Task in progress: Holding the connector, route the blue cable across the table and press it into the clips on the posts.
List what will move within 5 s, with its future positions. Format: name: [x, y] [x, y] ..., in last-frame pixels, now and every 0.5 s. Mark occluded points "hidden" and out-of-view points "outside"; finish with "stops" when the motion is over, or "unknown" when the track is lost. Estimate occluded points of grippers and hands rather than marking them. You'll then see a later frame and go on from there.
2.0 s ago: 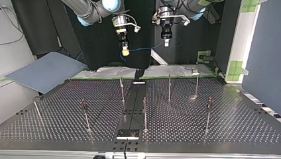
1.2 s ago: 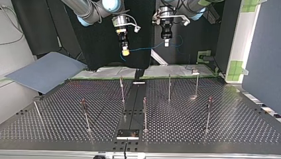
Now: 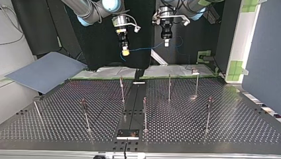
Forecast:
blue cable with connector: [165, 43] [165, 43] [166, 42] [166, 41] [166, 41] [166, 41] [167, 44] [170, 50] [175, 54] [184, 58] [190, 64]
robot's left gripper: [166, 45] [166, 45] [166, 45] [166, 44] [166, 43] [166, 43] [167, 48] [172, 52] [181, 55] [198, 58] [211, 63]
robot's right gripper: [126, 52] [126, 52] [126, 52] [130, 47] [130, 46] [130, 46] [132, 51] [139, 61] [145, 64] [151, 64] [156, 72]

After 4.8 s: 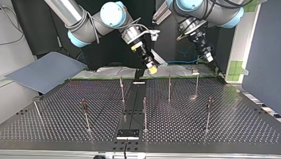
blue cable with connector: [189, 61] [192, 67] [195, 73] [200, 81] [205, 88] [209, 94] [210, 98] [211, 100] [210, 103] stops
robot's left gripper: [209, 59] [208, 69] [208, 76] [211, 82] [219, 92] [224, 98] [228, 102] [228, 110] [228, 117] [227, 116] [225, 104]
robot's right gripper: [154, 68] [159, 76] [167, 77] [169, 85] [172, 94] [176, 98] [175, 97] [174, 99] [169, 102] stops

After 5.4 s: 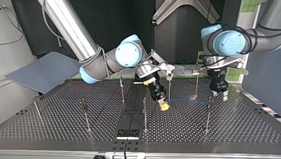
blue cable with connector: [208, 102] [208, 103] [207, 103] [206, 103] [205, 103] [205, 103] [205, 103] [204, 99] [202, 94] [200, 87] [198, 85]
robot's left gripper: [221, 97] [213, 86] [207, 91] [200, 97] [194, 105] [191, 107] [193, 107] [193, 105] [193, 95] [191, 87] [185, 74]
robot's right gripper: [165, 103] [164, 103] [162, 105] [161, 105] [161, 105] [161, 105] [161, 105] [161, 105] [163, 98] [161, 91] [156, 83]

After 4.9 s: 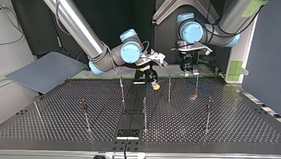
blue cable with connector: [198, 85] [197, 85] [196, 85] [196, 85] [195, 85] [195, 86] [194, 87] [193, 89] [193, 90] [192, 90] [190, 89]
robot's left gripper: [186, 76] [182, 75] [181, 78] [181, 79] [179, 81] [181, 89] [183, 92] [182, 91] [185, 90] [182, 82] [179, 78]
robot's right gripper: [157, 84] [154, 80] [151, 79] [150, 82] [147, 83] [146, 85] [142, 88] [141, 89] [141, 89] [141, 89] [140, 87]

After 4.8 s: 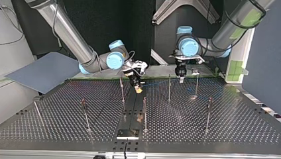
robot's left gripper: [180, 80] [176, 74] [168, 72] [157, 70] [156, 76] [156, 85] [157, 81] [158, 84] [159, 81] [155, 78] [157, 77]

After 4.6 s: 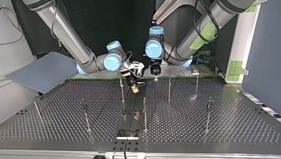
blue cable with connector: [189, 89] [189, 89] [189, 89] [189, 89] [189, 89] [189, 89] [188, 88] [186, 86] [183, 84] [180, 83] [177, 83]
robot's left gripper: [155, 77] [156, 78] [156, 83] [157, 87] [158, 86] [159, 84] [161, 82] [159, 85] [157, 88] [159, 94] [160, 102]
robot's right gripper: [137, 88] [137, 87] [137, 87] [137, 87] [137, 87] [137, 87] [136, 89] [131, 86] [128, 90] [125, 95] [122, 96]

